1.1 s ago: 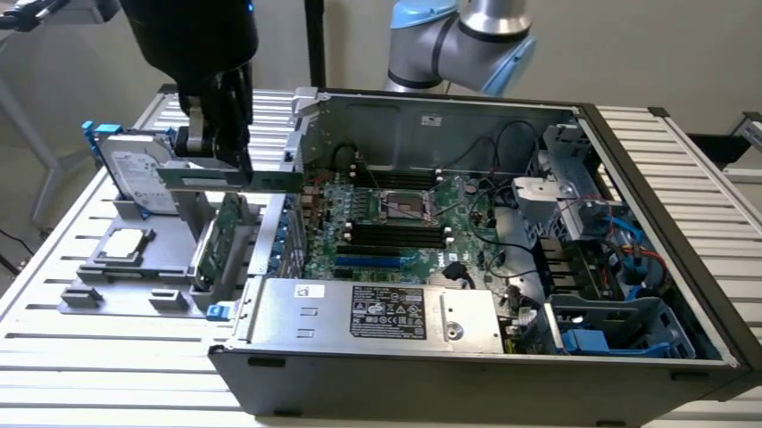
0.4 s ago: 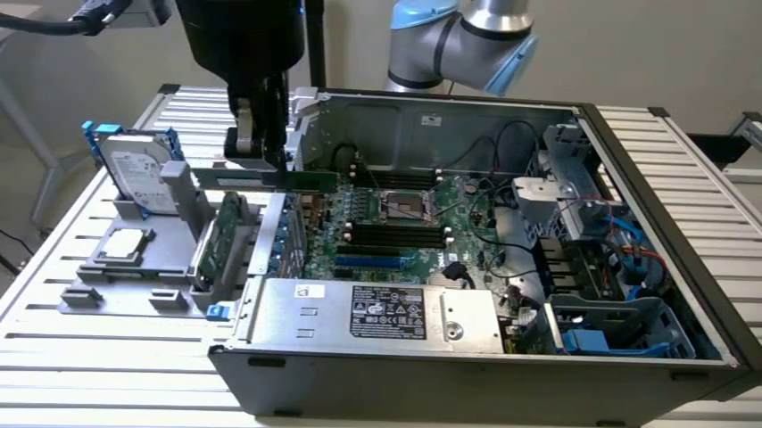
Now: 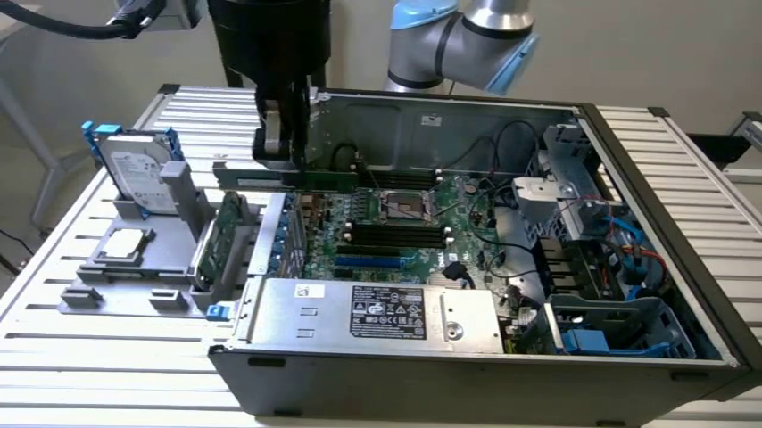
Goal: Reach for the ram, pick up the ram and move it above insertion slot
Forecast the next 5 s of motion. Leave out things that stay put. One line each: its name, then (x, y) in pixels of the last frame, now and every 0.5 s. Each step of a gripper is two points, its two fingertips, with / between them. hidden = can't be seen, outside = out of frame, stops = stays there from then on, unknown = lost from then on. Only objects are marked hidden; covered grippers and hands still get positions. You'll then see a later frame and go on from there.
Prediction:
green RAM stick: (286, 181) (310, 181) (334, 179) (356, 177) (368, 169) (378, 160) (386, 152) (393, 147) (400, 143) (405, 140) (407, 139)
gripper: (300, 180)/(299, 183) (324, 181)/(324, 183) (347, 180)/(347, 183) (367, 177)/(367, 179) (379, 170)/(379, 172) (387, 161)/(387, 163) (395, 153)/(395, 155) (402, 147)/(402, 149) (408, 142)/(408, 144) (413, 140)/(413, 141) (415, 138)/(415, 140)

